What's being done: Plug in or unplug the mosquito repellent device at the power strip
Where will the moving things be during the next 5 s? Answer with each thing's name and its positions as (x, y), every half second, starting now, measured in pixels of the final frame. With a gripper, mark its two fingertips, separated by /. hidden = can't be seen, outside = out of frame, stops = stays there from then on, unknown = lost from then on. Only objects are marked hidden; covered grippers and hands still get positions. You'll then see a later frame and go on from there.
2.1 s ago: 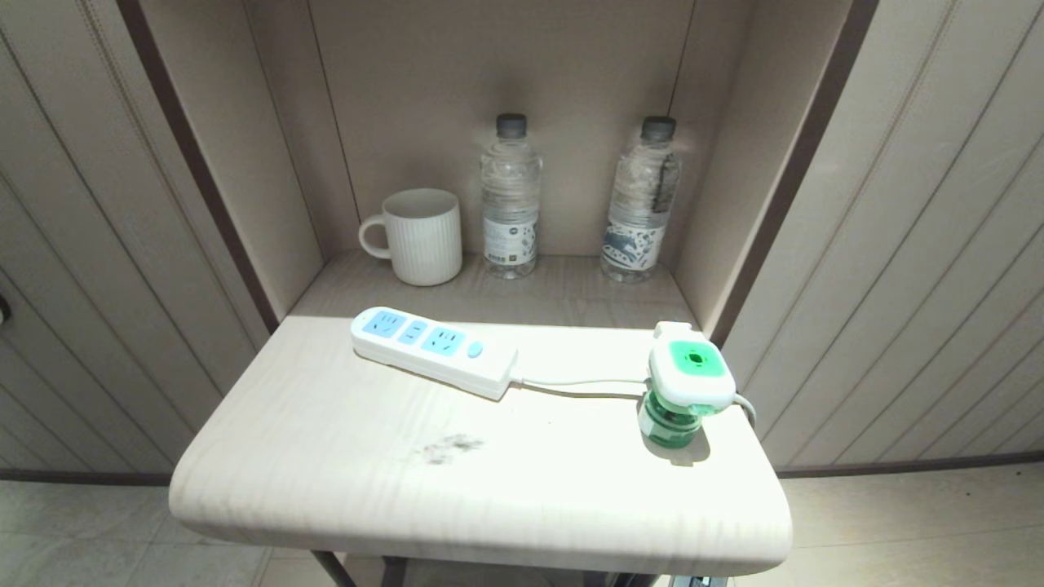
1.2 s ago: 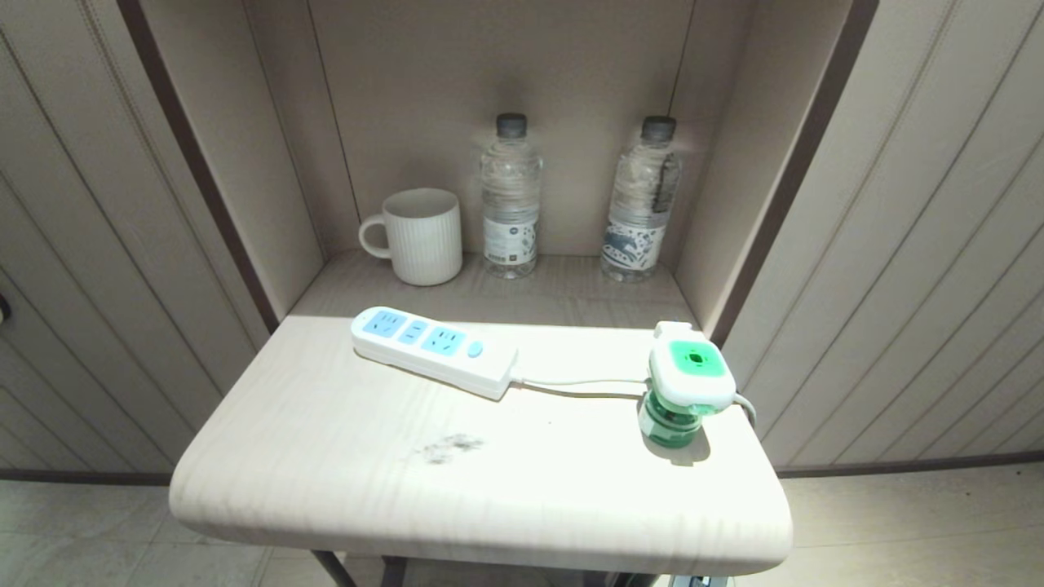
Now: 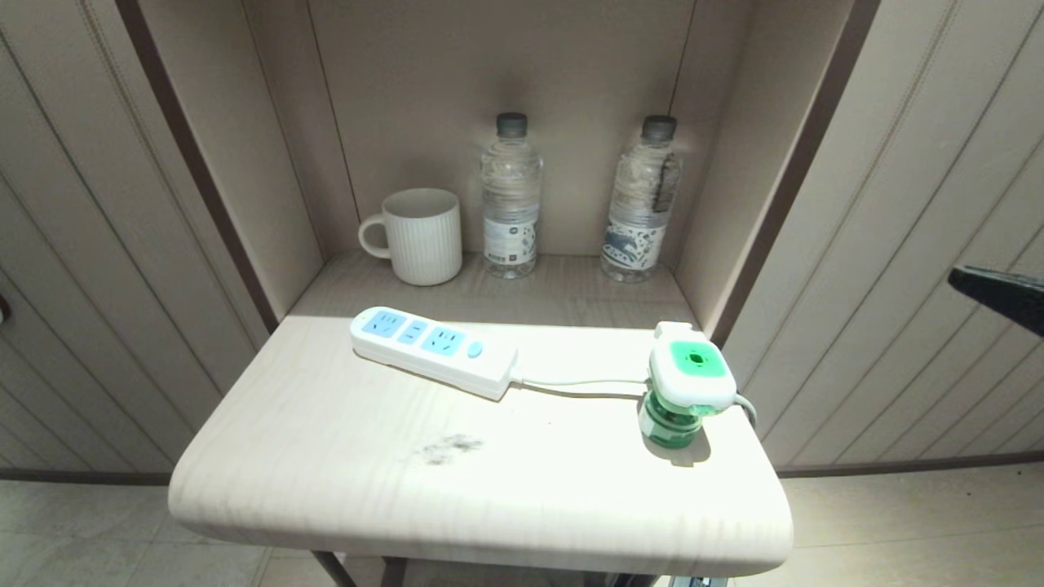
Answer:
robot's right gripper: (936, 277)/(939, 277) (840, 265)/(845, 265) (736, 314)/(754, 312) (673, 310)/(760, 305) (639, 344)/(748, 335) (614, 347)/(736, 329) (594, 349)/(717, 333) (597, 344)/(718, 329) (590, 340)/(710, 325) (589, 337)/(707, 323) (589, 331)/(707, 319)

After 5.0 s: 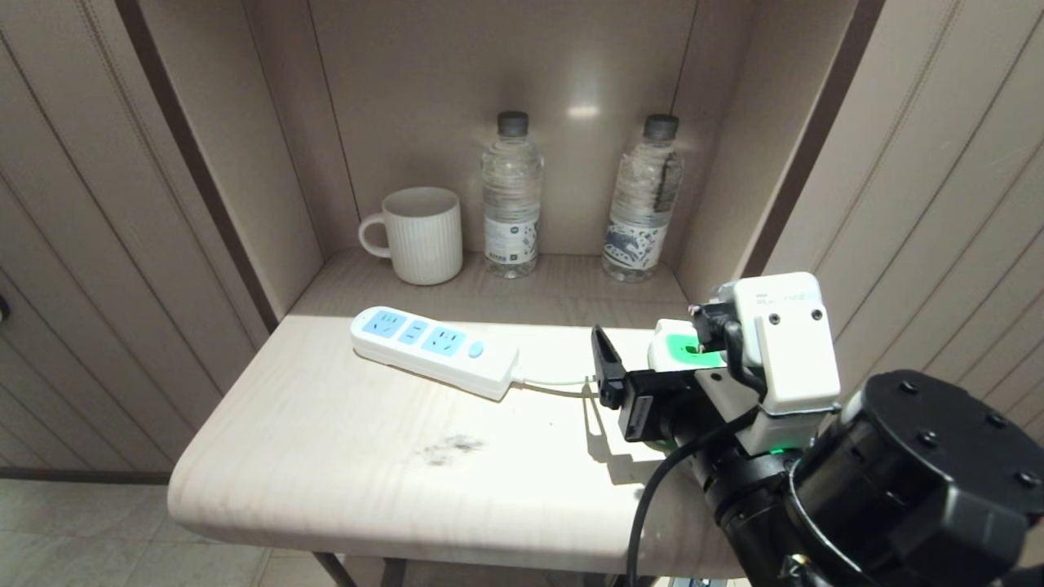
white and green mosquito repellent device: (682, 382) (678, 379) (676, 380) (686, 356) (799, 304) (938, 246) (1030, 270) (1038, 386) (1033, 417) (1025, 431) (1020, 437)
robot's right gripper: (589, 331)/(707, 319) (587, 331)/(703, 318) (612, 328)/(683, 320) (617, 319)/(689, 309) (657, 252)/(740, 237) (782, 197)/(881, 166) (950, 224)/(1026, 203) (959, 423)/(1018, 372) (946, 461)/(995, 408) (909, 454)/(957, 408) (882, 462)/(932, 419)

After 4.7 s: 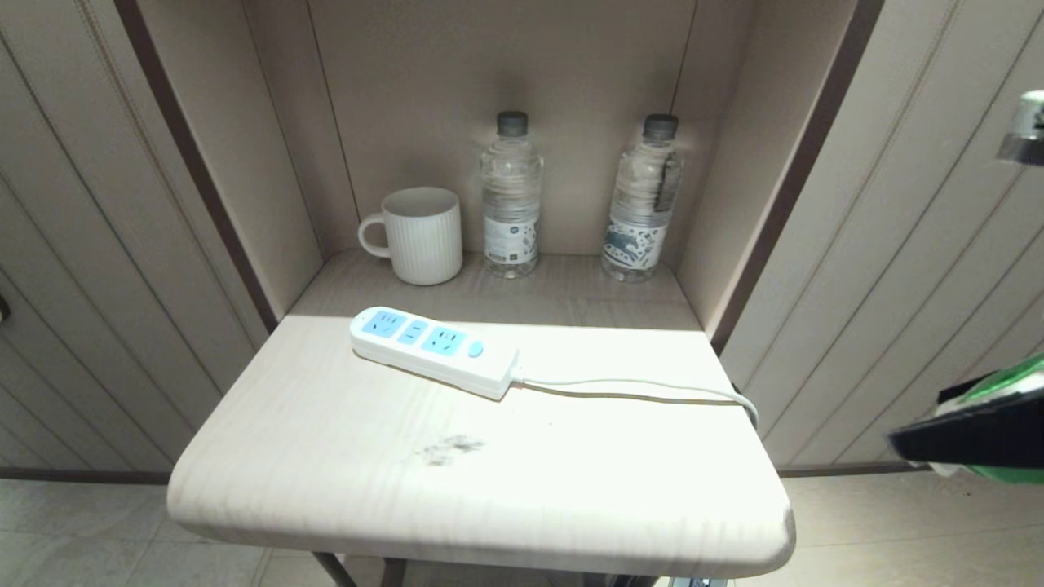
white and green mosquito repellent device: (1021, 437) (1020, 437) (1019, 437) (1020, 435) (1025, 430) (1028, 430) (1020, 438) (998, 451) (972, 464) (963, 453) (973, 422)
white power strip with blue sockets: (434, 352) (434, 352) (434, 352) (435, 360) (439, 382) (443, 412) (449, 446) (452, 463) stops
robot's left gripper: outside outside outside outside outside outside outside outside outside outside (74, 518)/(76, 519)
robot's right gripper: (901, 460)/(950, 416) (871, 469)/(922, 425) (876, 469)/(927, 424) (896, 450)/(949, 404) (908, 446)/(961, 401) (925, 447)/(976, 401) (889, 448)/(943, 404) (867, 474)/(921, 428) (825, 470)/(881, 429) (810, 463)/(866, 421) (832, 421)/(885, 382)

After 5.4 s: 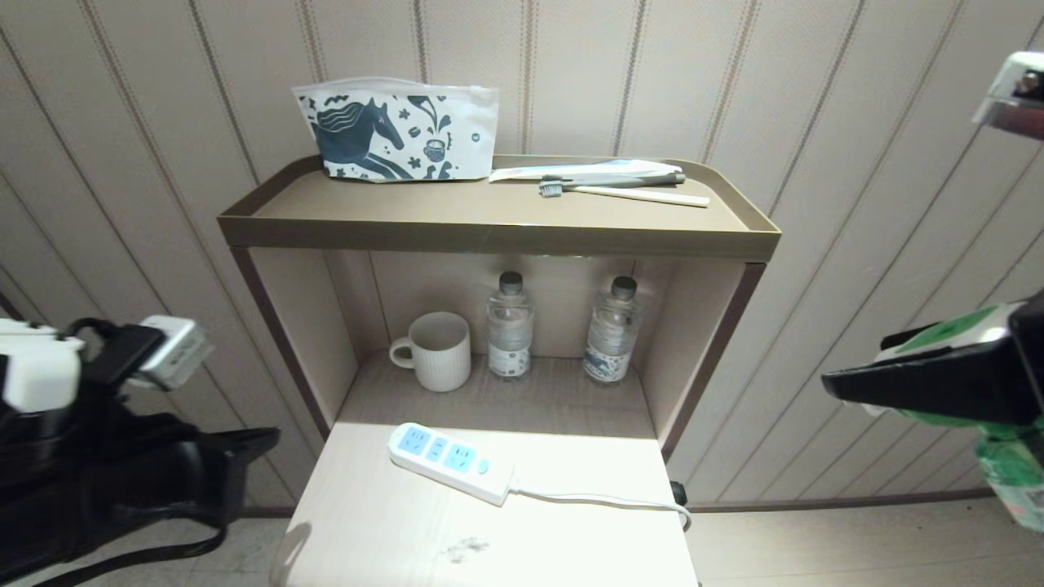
white and green mosquito repellent device: (980, 398) (989, 388) (1001, 392) (996, 403) (992, 410) (982, 413) (974, 414) (966, 416) (961, 417) (953, 422) (942, 427)
white power strip with blue sockets: (452, 463) (452, 463) (452, 463) (452, 463) (451, 468) (448, 482) (448, 489) (447, 494) (447, 494) (446, 503) (446, 522)
robot's left gripper: (282, 444)/(284, 444) (440, 438)/(441, 438) (458, 432)/(460, 433) (453, 426)/(455, 426) (445, 440)/(446, 440) (442, 453)/(444, 453) (451, 464)/(453, 465) (452, 463)/(454, 463) (436, 432)/(438, 433) (424, 468)/(425, 468) (425, 481)/(427, 481)
robot's right gripper: (831, 392)/(883, 355) (839, 382)/(891, 345) (861, 394)/(910, 354) (853, 403)/(904, 363) (853, 406)/(904, 366) (846, 406)/(897, 367) (837, 407)/(888, 368) (829, 409)/(881, 370) (824, 413)/(876, 373) (817, 417)/(869, 378) (803, 419)/(855, 380)

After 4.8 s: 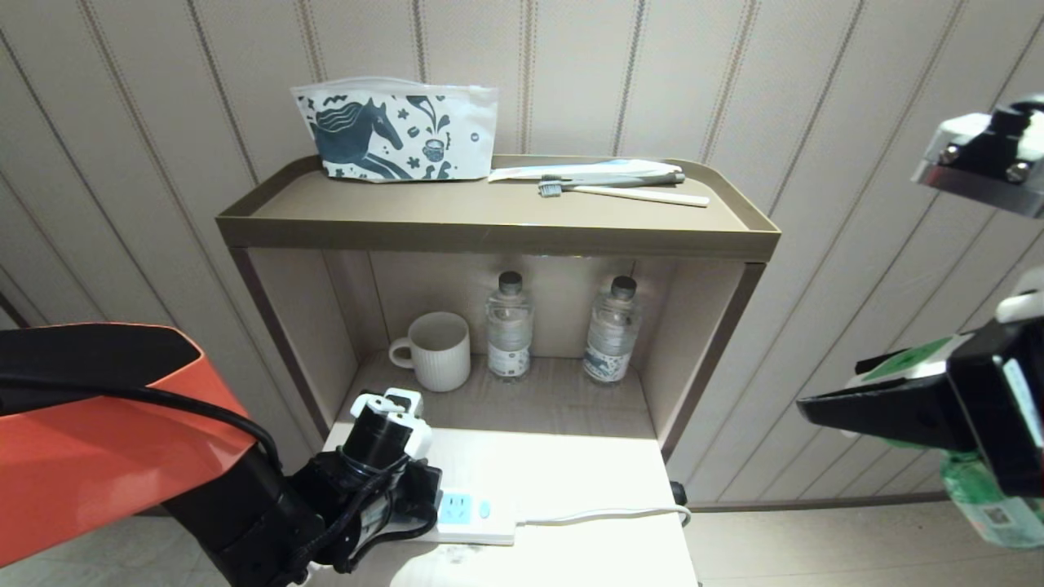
white and green mosquito repellent device: (943, 426) (941, 429) (944, 430) (946, 432) (946, 435) (945, 437) (927, 442) (919, 447) (916, 453) stops
white power strip with blue sockets: (445, 515) (447, 532) (449, 541) (452, 549) (452, 549) (452, 549) (452, 549) (453, 550) (456, 551) (462, 554) (475, 561)
robot's left gripper: (423, 477)/(424, 477) (433, 490)/(435, 490) (441, 497)/(442, 497) (453, 506)/(454, 507) (460, 482)/(462, 482) (404, 433)/(406, 433) (333, 514)/(335, 514) (346, 540)/(348, 541) (373, 559)/(374, 560) (387, 547)/(389, 548) (414, 541)/(415, 542)
robot's right gripper: (804, 417)/(856, 379) (803, 420)/(855, 381) (808, 425)/(860, 385) (810, 425)/(862, 386) (808, 429)/(861, 390) (807, 430)/(859, 390) (794, 433)/(846, 394) (774, 437)/(826, 399) (777, 441)/(829, 403) stops

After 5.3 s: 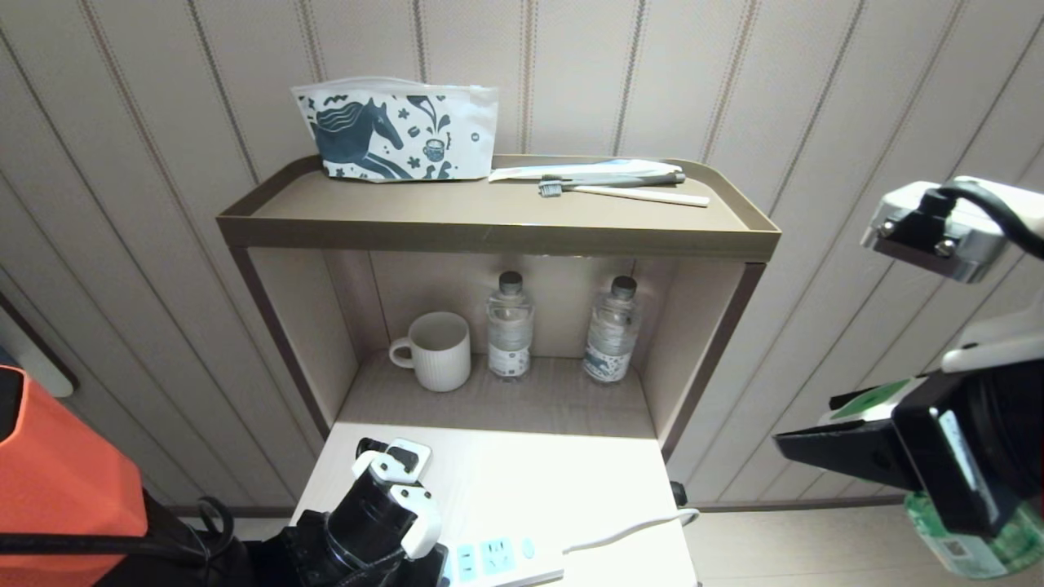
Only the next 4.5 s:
white and green mosquito repellent device: (915, 463) (924, 467) (928, 471) (938, 473) (947, 474) (963, 476) (981, 479) (992, 479) (982, 483) (974, 484)
robot's left gripper: (426, 544)/(427, 545) (402, 485)/(404, 485) outside outside outside outside outside outside (403, 582)/(405, 582) (402, 564)/(404, 565)
robot's right gripper: (780, 452)/(831, 413) (790, 456)/(841, 417) (792, 461)/(843, 422) (804, 457)/(854, 418) (809, 456)/(859, 417) (825, 463)/(875, 424) (844, 467)/(892, 426) (859, 467)/(906, 426) (842, 469)/(891, 429) (838, 472)/(888, 433)

